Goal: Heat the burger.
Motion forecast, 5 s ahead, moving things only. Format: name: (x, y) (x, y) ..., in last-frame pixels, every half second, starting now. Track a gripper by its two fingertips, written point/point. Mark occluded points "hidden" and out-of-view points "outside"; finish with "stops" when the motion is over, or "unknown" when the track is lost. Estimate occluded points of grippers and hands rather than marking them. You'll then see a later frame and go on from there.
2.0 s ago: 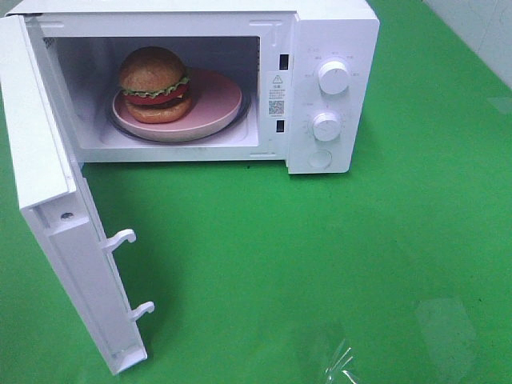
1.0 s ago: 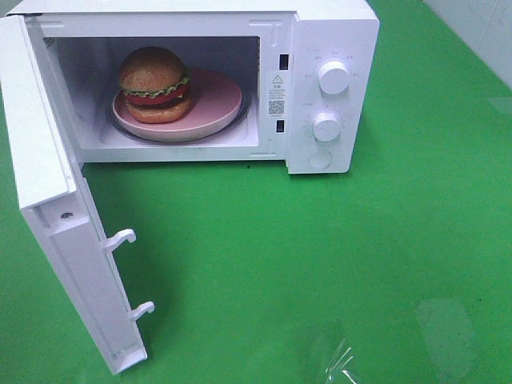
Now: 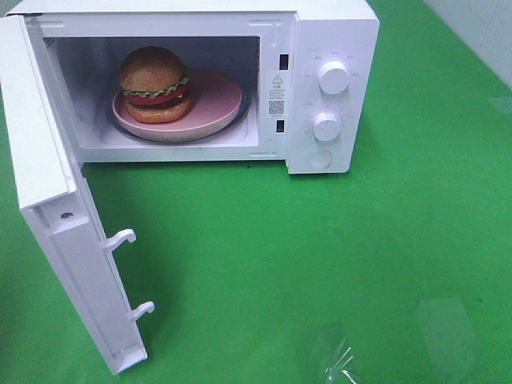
white microwave door: (61, 181) (61, 181) (61, 181) (74, 175) (132, 144) (157, 110) (159, 103) (160, 101) stops
left gripper: outside outside outside (4, 141)/(27, 140) (36, 143)/(97, 139) (103, 118)/(167, 118) (154, 91)/(218, 90) (184, 83)/(247, 82) (207, 79)/(270, 77) (217, 84)/(281, 84) (202, 127)/(294, 131)

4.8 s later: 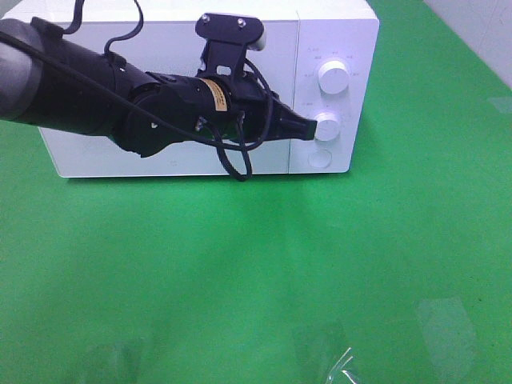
left gripper: (210, 96)/(278, 102) (190, 173)/(318, 175) (89, 165)/(238, 179) (24, 125)/(118, 135) (0, 88)/(29, 90) outside outside outside outside outside outside

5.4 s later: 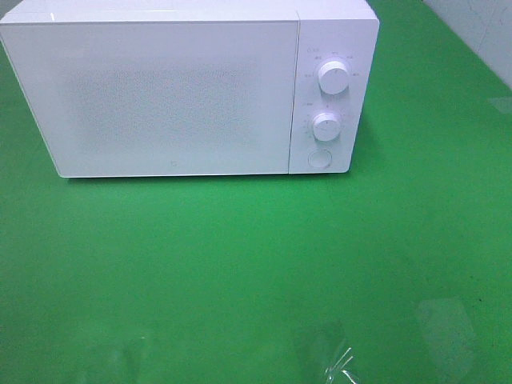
right gripper: outside outside outside outside outside (506, 116)/(510, 124) (486, 128)/(510, 135) (438, 134)/(510, 140) (371, 132)/(462, 135) (322, 130)/(414, 131) (307, 129)/(390, 129)

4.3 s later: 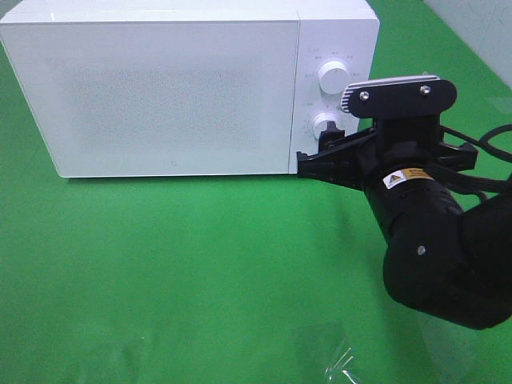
right gripper: (328, 130)/(424, 132) (313, 129)/(400, 130) (302, 128)/(377, 128) (305, 127)/(363, 127) (308, 127)/(350, 127) (311, 125)/(343, 128) (314, 119)/(339, 134) (320, 114)/(333, 141) (325, 113)/(328, 142) (320, 112)/(324, 146) (308, 105)/(314, 153)

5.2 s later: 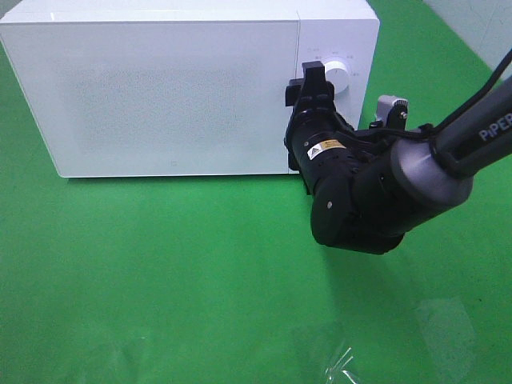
right gripper: (293, 91)/(299, 162) (267, 134)/(314, 202) (265, 168)/(292, 162) (315, 164)/(335, 183) (396, 166)/(425, 232) (480, 186)/(500, 221) outside outside outside outside outside

